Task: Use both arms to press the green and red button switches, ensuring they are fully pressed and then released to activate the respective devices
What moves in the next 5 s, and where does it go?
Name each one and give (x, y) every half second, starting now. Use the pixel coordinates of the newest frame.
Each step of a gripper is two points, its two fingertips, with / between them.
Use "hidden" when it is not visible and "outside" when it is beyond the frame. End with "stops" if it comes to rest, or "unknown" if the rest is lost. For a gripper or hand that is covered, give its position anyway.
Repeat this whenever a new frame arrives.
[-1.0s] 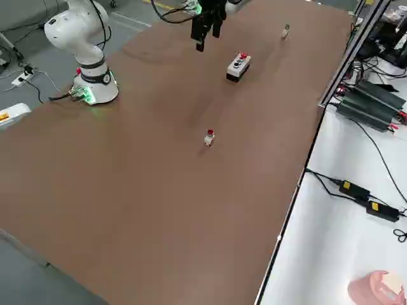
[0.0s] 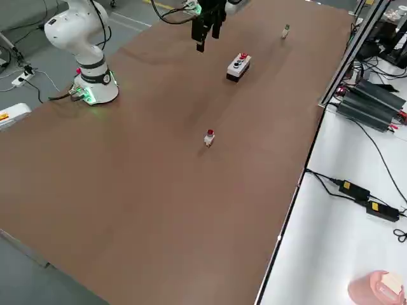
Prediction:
robot's left gripper: outside outside outside (299, 0)/outside (294, 7)/(294, 7) (290, 17)/(291, 17) (289, 21)/(289, 21) (288, 23)/(288, 23) stops
robot's right gripper: (201, 51)/(215, 38) (210, 54)/(215, 49) (221, 74)/(221, 74) (226, 97)/(226, 97) (219, 109)/(219, 109) (213, 117)/(213, 117) (212, 126)/(212, 126) (211, 128)/(212, 128) stops

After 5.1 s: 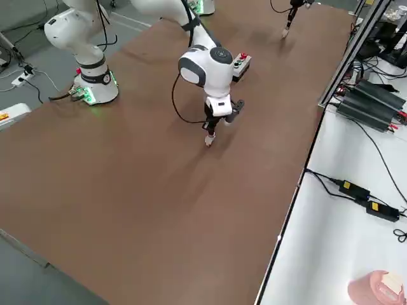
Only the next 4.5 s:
robot's left gripper: (289, 26)/(289, 25) (289, 26)/(289, 26) (289, 25)/(289, 25) (289, 23)/(289, 23) (293, 15)/(293, 14) outside outside outside outside outside
robot's right gripper: (212, 131)/(212, 131) (211, 131)/(211, 131) (210, 131)/(210, 131) (209, 130)/(209, 129) (209, 129)/(209, 129) (210, 127)/(210, 127) (215, 120)/(220, 114) (219, 116)/(230, 102) (219, 99)/(231, 85) (212, 63)/(225, 50)

